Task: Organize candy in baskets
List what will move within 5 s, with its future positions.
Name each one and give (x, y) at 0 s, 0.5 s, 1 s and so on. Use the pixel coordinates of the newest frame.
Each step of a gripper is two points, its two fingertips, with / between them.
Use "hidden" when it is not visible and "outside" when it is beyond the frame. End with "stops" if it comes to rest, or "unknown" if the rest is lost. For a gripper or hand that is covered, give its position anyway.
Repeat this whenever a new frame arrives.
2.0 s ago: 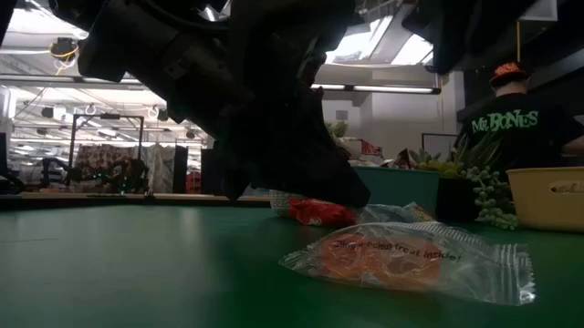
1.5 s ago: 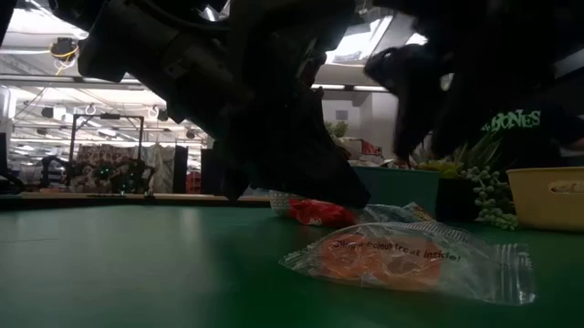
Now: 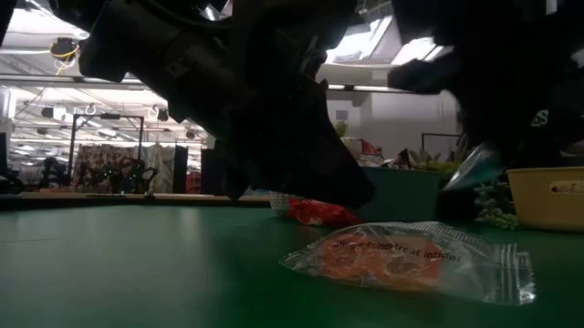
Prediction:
orange candy in clear wrapper: (409, 261) (409, 261) (409, 261) (409, 261) (409, 261) (409, 261) (415, 258) (448, 191) (485, 96) (478, 69) (471, 42)
light blue candy packet: (476, 169) (514, 152) hidden hidden hidden hidden hidden hidden hidden hidden hidden
robot's left gripper: (363, 202)/(371, 196) (364, 200)/(375, 192) (378, 183)/(390, 171) (399, 162)/(410, 142) (397, 149)/(414, 86) (384, 193)/(373, 188) (356, 252)/(344, 276) (366, 243)/(363, 251) (421, 136)/(429, 133) (429, 82)/(438, 75) (432, 66)/(441, 57)
robot's right gripper: (499, 161)/(493, 162) (534, 134)/(529, 134) outside outside/(575, 160) outside/(555, 157) outside/(569, 152) outside/(577, 119) (572, 110)/(519, 124) outside/(425, 53) (459, 0)/(428, 57) (491, 21)/(459, 74)

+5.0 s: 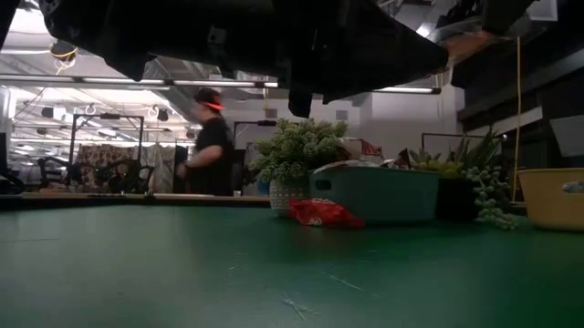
orange candy in clear wrapper: (471, 42) (464, 42) (464, 48) (494, 79) (525, 110) (558, 166) (570, 186) stops
red candy packet: (324, 213) (324, 213) (324, 213) (324, 213) (324, 213) (324, 213) (324, 213) (324, 213) (324, 214) (316, 207) (297, 182)
robot's left gripper: (432, 66)/(441, 57) (432, 65)/(441, 57) (431, 68)/(442, 57) (421, 83)/(448, 58) (419, 85)/(446, 61) (381, 151)/(405, 145) (341, 170)/(356, 177) (319, 181)/(325, 197) (320, 205)/(322, 217) (309, 220)/(308, 230) (311, 221)/(311, 222)
robot's right gripper: (491, 21)/(459, 74) (497, 20)/(473, 58) (501, 32)/(499, 35) (579, 115)/(577, 116) (577, 120)/(575, 120) outside/(569, 119) outside/(561, 119) outside/(560, 119) outside/(557, 121) stops

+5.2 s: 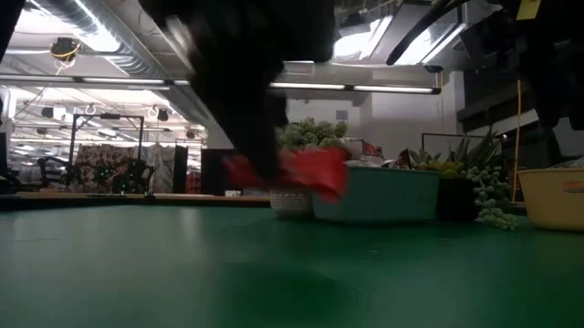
robot's left gripper: (280, 187)/(278, 183) (26, 69)/outside outside outside outside outside (72, 22)/outside (237, 28)/(234, 10) (249, 52)/(248, 42) (201, 53)/(200, 50) (179, 81)/(179, 81)
robot's right gripper: outside/(555, 122) outside/(554, 122) outside/(555, 122) outside/(553, 122) outside/(553, 122) outside/(556, 118) outside/(558, 58) outside outside outside (474, 13)/(474, 13)

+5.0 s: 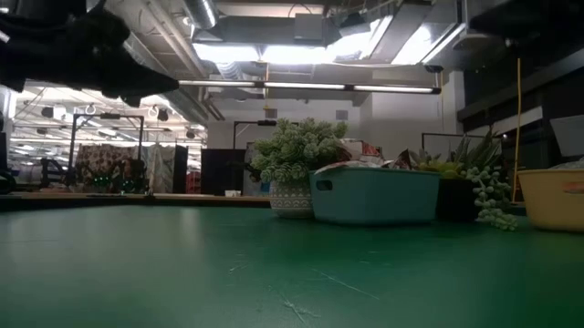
robot's left gripper: (179, 81)/(179, 81) (166, 93)/(166, 93) (165, 90)/(165, 90) (162, 101)/(162, 101) (163, 102)/(163, 101) (154, 74)/(154, 73) (151, 63)/(151, 63) stops
robot's right gripper: (474, 13)/(474, 13) (471, 53)/(471, 54) (463, 73)/(462, 74) stops

